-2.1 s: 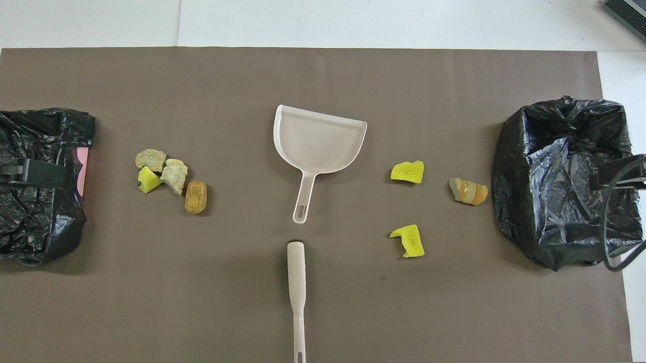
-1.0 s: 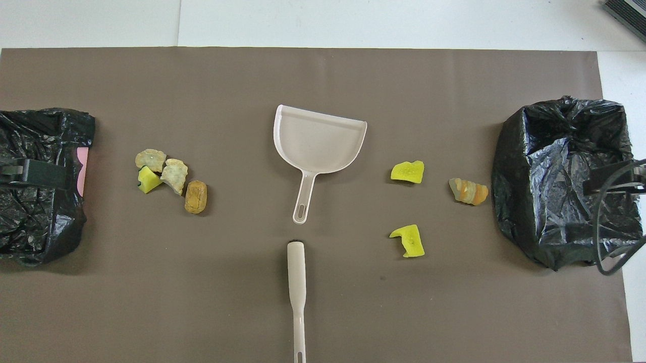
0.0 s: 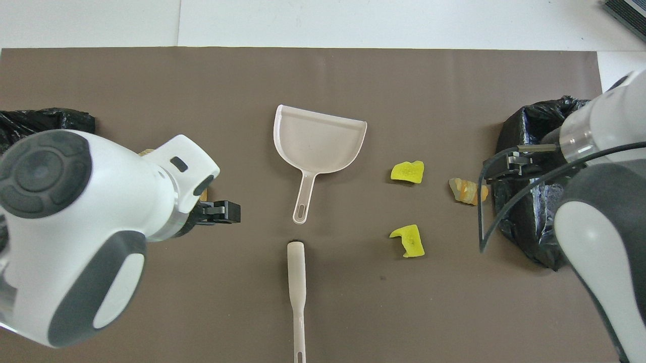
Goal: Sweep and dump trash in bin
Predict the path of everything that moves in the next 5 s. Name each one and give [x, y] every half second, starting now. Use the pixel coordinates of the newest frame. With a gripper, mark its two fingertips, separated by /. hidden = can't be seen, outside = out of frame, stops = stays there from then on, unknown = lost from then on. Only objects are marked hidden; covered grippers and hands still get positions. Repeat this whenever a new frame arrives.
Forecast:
beige dustpan: [319, 156] [319, 156] [319, 156] [319, 156] [319, 156] [320, 155] [325, 147] [327, 129] [321, 150] [331, 177] [334, 206]
beige hand brush: [297, 302] [297, 302] [297, 302] [297, 302] [294, 305] [275, 313] [222, 307] [106, 230] [88, 181] [110, 176] [139, 196]
pale striped bread piece: [150, 159] [150, 159] [150, 159] [150, 159] [150, 159] [150, 159] [150, 159] [150, 159] [150, 159] [150, 159] [166, 162]
pale striped bread piece: hidden [175, 175] [175, 175] [175, 175] [175, 175] [175, 175] [175, 175] [175, 175] [175, 175] [175, 175] [189, 176]
small yellow sponge piece: hidden [148, 179] [148, 179] [148, 179] [148, 179] [148, 179] [148, 179] [148, 179] [148, 179] [148, 179] [164, 183]
left gripper: [240, 206]/[240, 221] [297, 276]/[288, 283] [308, 332]/[290, 332] [307, 337]/[291, 337] [300, 337]/[290, 337] [276, 343]/[266, 341] [219, 342]/[208, 339] [105, 255]/[93, 253] [90, 202]/[79, 201] [113, 195]/[102, 193] [142, 214]/[131, 213]
right gripper: [483, 163]/[486, 179] [395, 148]/[397, 163] [326, 151]/[331, 163] [302, 169]/[319, 174] [300, 183]/[314, 187] [302, 187]/[312, 189] [305, 180]/[315, 183] [335, 164]/[346, 163] [359, 183]/[367, 176] [377, 199]/[382, 189] [376, 216]/[378, 206]

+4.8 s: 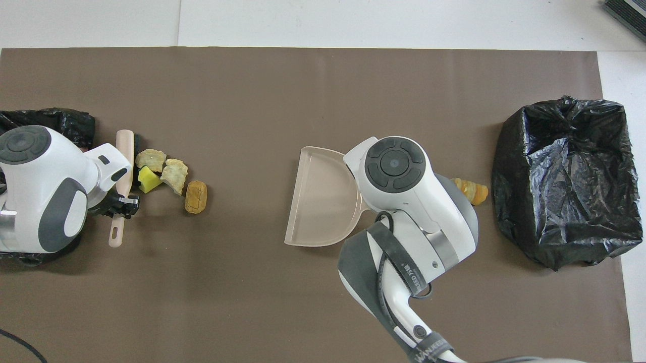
beige dustpan: [339, 198] [323, 221] [307, 224] [307, 223] [313, 218] [323, 229] [329, 237] [326, 243] [325, 243] [313, 239] [322, 232]
beige hand brush: [122, 188] [173, 211] [222, 233] [242, 252] [228, 262] [202, 293] [196, 310] [227, 305] [233, 299] [261, 271] [249, 258]
pale striped bread piece: [150, 159] [197, 166] [242, 176] [273, 182] [280, 179] [283, 190] [286, 199] [284, 206] [285, 206] [295, 204] [302, 197]
pale striped bread piece: [175, 175] [216, 177] [254, 181] [263, 191] [271, 194] [269, 210] [269, 220] [266, 227] [268, 227] [282, 223] [285, 215]
small yellow sponge piece: [148, 179] [193, 189] [244, 206] [274, 223] [296, 250] [306, 260] [313, 267] [313, 273] [312, 273] [304, 268] [312, 262]
brown bread nugget: [196, 197] [211, 205] [241, 241] [246, 263] [245, 266] [244, 266] [243, 266] [244, 265] [250, 263] [290, 251] [296, 243]
left gripper: [125, 206]/[114, 205] [174, 231]/[164, 229] [221, 256]/[211, 254] [240, 276]/[230, 274] [227, 286]/[216, 284] [210, 308]/[199, 310] [209, 322]/[198, 326] [239, 319]/[229, 323] [244, 315]/[234, 318] [263, 295]/[253, 294] [252, 283]/[241, 282]
right gripper: [382, 210]/[384, 200] [365, 227]/[366, 217] [350, 228]/[350, 218] [351, 227]/[351, 217] [356, 222]/[356, 212] [365, 232]/[365, 222] [371, 238]/[370, 228] [367, 244]/[366, 234] [366, 244]/[365, 234] [355, 244]/[355, 233] [365, 236]/[365, 226]

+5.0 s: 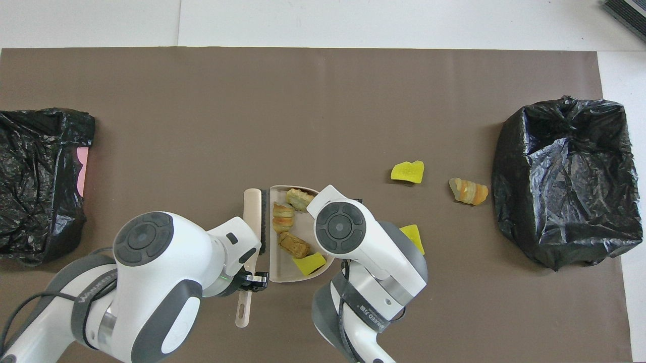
beige dustpan: [320, 234] [368, 204] [467, 167] [515, 155] [585, 155] [612, 172] [633, 191] [639, 185] [639, 178] [614, 172] [586, 171]
beige hand brush: [249, 257] [246, 269] [286, 290] [294, 296] [303, 303] [307, 301] stops
pale striped bread piece: [300, 199] [349, 168] [449, 127] [499, 118] [578, 121] [588, 137] [589, 154] [585, 143] [582, 134] hidden hidden
pale striped bread piece: [283, 217] [328, 188] [425, 149] [473, 137] [548, 138] [553, 157] [551, 177] [555, 180] [556, 179] [556, 179] hidden
small yellow sponge piece: [310, 263] [360, 236] [460, 202] [505, 193] [575, 194] [601, 210] [622, 226] [632, 219] [611, 202] hidden hidden
brown bread nugget: [294, 244] [342, 216] [439, 180] [486, 169] [556, 170] [565, 194] [567, 220] stops
left gripper: [252, 282]/[241, 281] [254, 293]/[242, 294] [294, 315]/[283, 316] [303, 318]/[292, 320] [312, 326]/[301, 327] [318, 316]/[303, 318] [323, 303]/[305, 306] [265, 243]/[261, 254] [194, 209]/[194, 224] [113, 175]/[113, 192] [103, 167]/[103, 184]
right gripper: [362, 238]/[362, 228] [419, 207]/[419, 197] [531, 168]/[531, 158] [585, 163]/[585, 153] outside outside outside outside outside outside outside

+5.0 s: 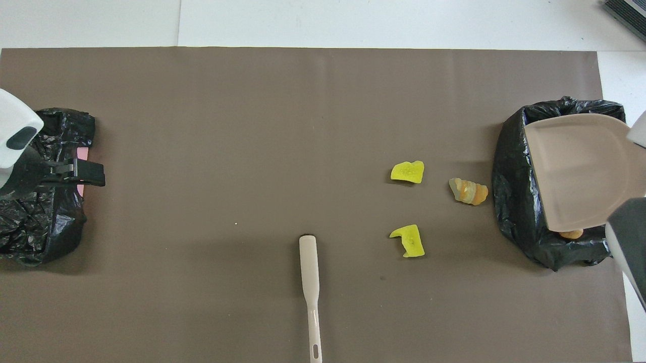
beige dustpan: [593, 172] [468, 153] [427, 151] [355, 155] [329, 161] [325, 156] stops
left gripper: [104, 166]/[104, 184] [85, 170]/[84, 188] [84, 170]/[83, 188] [80, 169]/[79, 188] [80, 169]/[79, 188] [79, 169]/[78, 187] [50, 167]/[49, 185] [48, 167]/[47, 185] [48, 167]/[47, 184] [50, 165]/[49, 183] [50, 160]/[49, 178]
right gripper: outside [532, 183]/[536, 172] [475, 189]/[481, 181] [362, 197]/[374, 194] [324, 187]/[334, 187] [317, 180]/[327, 180] [310, 194]/[329, 195] [302, 249]/[321, 249] [302, 304]/[321, 304] [304, 317]/[322, 317] [308, 327]/[319, 327]

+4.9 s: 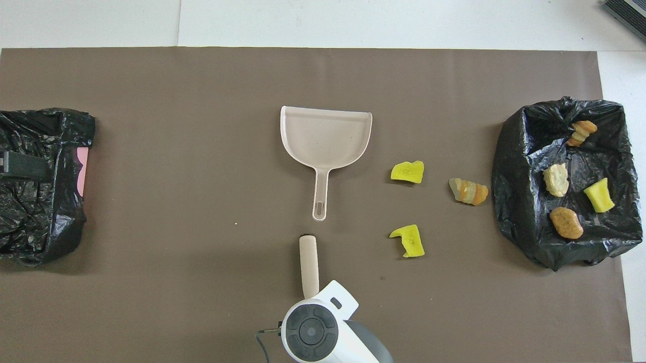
beige dustpan: [325, 156] [325, 156] [325, 156] [325, 156] [325, 156] [325, 156] [325, 156] [327, 154] [330, 151] [330, 150] [282, 143]
beige hand brush: [311, 298] [311, 298] [359, 286] [409, 267] [461, 244] [486, 237] [472, 238] [466, 244] [459, 252] [459, 255] [421, 277]
lobed yellow sponge piece: [407, 171] [407, 171] [407, 171] [407, 171] [407, 171] [407, 171] [407, 171] [396, 168] [384, 163] stops
orange striped croissant piece: [468, 191] [468, 191] [468, 191] [468, 191] [468, 191] [461, 190] [441, 188] [423, 186] [403, 185] stops
left gripper: [50, 161]/[49, 178] [50, 156]/[48, 174] [100, 142]/[100, 159] [181, 135]/[181, 153] [289, 154]/[283, 165] [330, 184]/[314, 183] [326, 190]/[316, 189] [326, 190]/[316, 188] [325, 190]/[315, 187] [325, 190]/[315, 187] [241, 184]/[234, 177]
right gripper: [308, 327]/[320, 327] [307, 327]/[317, 327] [352, 309]/[363, 310] [401, 286]/[412, 287] [452, 260]/[463, 262] [481, 252]/[492, 253] [470, 256]/[480, 254] [464, 262]/[475, 260] [457, 268]/[468, 266] [457, 271]/[468, 269] [414, 294]/[425, 295]

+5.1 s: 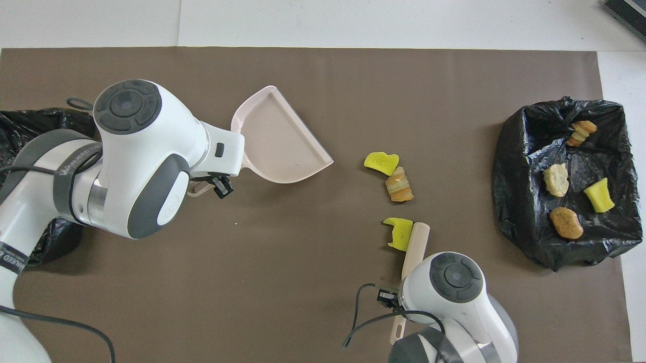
beige dustpan: [266, 141] [273, 173] [277, 195] [277, 195] [277, 190] stops
beige hand brush: [409, 283] [375, 260] [372, 235] [411, 213] [412, 210] [355, 227] [327, 235] [359, 200] [335, 189] [319, 196] [354, 183]
lobed yellow sponge piece: [382, 162] [382, 162] [382, 162] [382, 162] [366, 162] [320, 161] [301, 160] [301, 160] [292, 168] [282, 177] [285, 175]
L-shaped yellow sponge piece: [399, 233] [361, 211] [338, 198] [338, 198] [326, 200] [290, 206] [270, 201] [266, 196] stops
orange striped croissant piece: [399, 185] [399, 185] [399, 185] hidden [381, 190] [329, 205] [298, 212] [292, 214] stops
left gripper: [215, 183]/[209, 173] [218, 208]/[213, 199] [220, 226]/[216, 217] stops
right gripper: [401, 300]/[411, 304] [367, 274]/[378, 275] [365, 248]/[376, 246] [407, 227]/[418, 224] [412, 227]/[422, 224] [358, 247]/[368, 243] [330, 257]/[340, 253] [361, 219]/[371, 215] [338, 208]/[348, 203] [324, 215]/[333, 210] [358, 200]/[367, 194]

